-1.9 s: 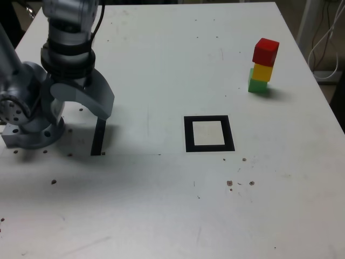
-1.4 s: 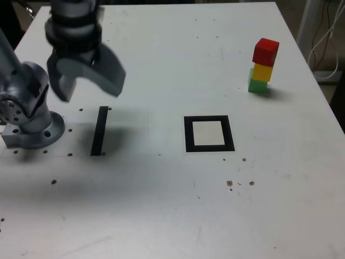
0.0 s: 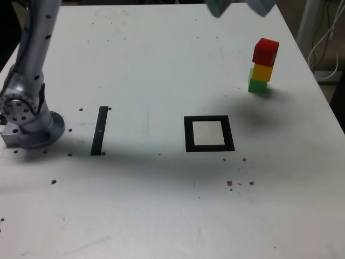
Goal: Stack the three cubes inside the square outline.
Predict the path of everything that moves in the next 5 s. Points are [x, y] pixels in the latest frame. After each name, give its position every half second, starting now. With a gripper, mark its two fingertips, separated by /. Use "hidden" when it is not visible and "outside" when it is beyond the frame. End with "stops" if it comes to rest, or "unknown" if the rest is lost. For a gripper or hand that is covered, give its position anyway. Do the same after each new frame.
red cube: [266, 52] [266, 52] [265, 52] [264, 49] [261, 41] [259, 32] [224, 57] [194, 101] [209, 123] [205, 125] [207, 133]
gripper: [272, 27]/[227, 10] [287, 48]/[247, 28] [287, 63]/[254, 44] [271, 60]/[252, 50] [262, 57]/[252, 51] [260, 40]/[252, 36] [218, 56]/[209, 53] [195, 109]/[186, 107] [212, 132]/[202, 131] [214, 133]/[197, 131] [239, 135]/[194, 129]

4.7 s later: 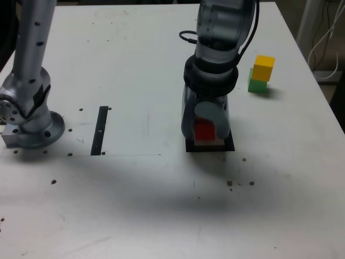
red cube: [204, 126] [207, 133] stops
yellow cube: [263, 68] [263, 68] [263, 68] [263, 68] [263, 68] [263, 68] [262, 67] [256, 61] [251, 55] [219, 81] [198, 109]
gripper: [233, 135]/[194, 131] [236, 129]/[189, 122] [262, 65]/[212, 56] [282, 48]/[237, 33] [294, 68]/[255, 53] [275, 77]/[251, 67] [265, 80]/[252, 75] [262, 78]/[254, 75] [253, 66]/[244, 63] [201, 92]/[191, 88] [197, 124]/[186, 121]

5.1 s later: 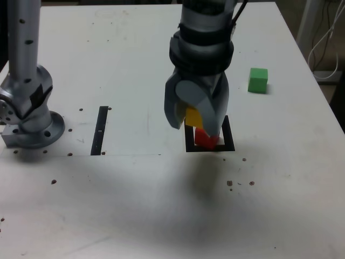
yellow cube: [198, 112] [202, 117] [205, 118] [208, 118] stops
gripper: [199, 127]/[188, 123] [204, 131]/[192, 127] [212, 136]/[197, 131] [228, 140]/[196, 129] [241, 141]/[192, 125] [254, 98]/[204, 82] [269, 68]/[222, 59] [279, 75]/[236, 67] [278, 81]/[242, 73] [266, 87]/[244, 81] [258, 85]/[249, 83]

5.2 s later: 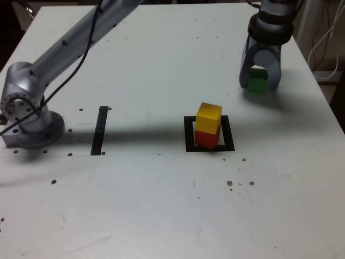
green cube: [258, 80] [248, 65] [224, 61] [208, 81] [207, 90] [206, 99] [207, 101] stops
gripper: [259, 86]/[252, 84] [260, 62]/[254, 62] [220, 58]/[214, 56] [198, 88]/[192, 87] [204, 99]/[197, 97] [216, 107]/[199, 104] [244, 116]/[193, 105] [240, 106]/[188, 95] [196, 67]/[142, 60] [160, 95]/[111, 88] [130, 118]/[82, 109]

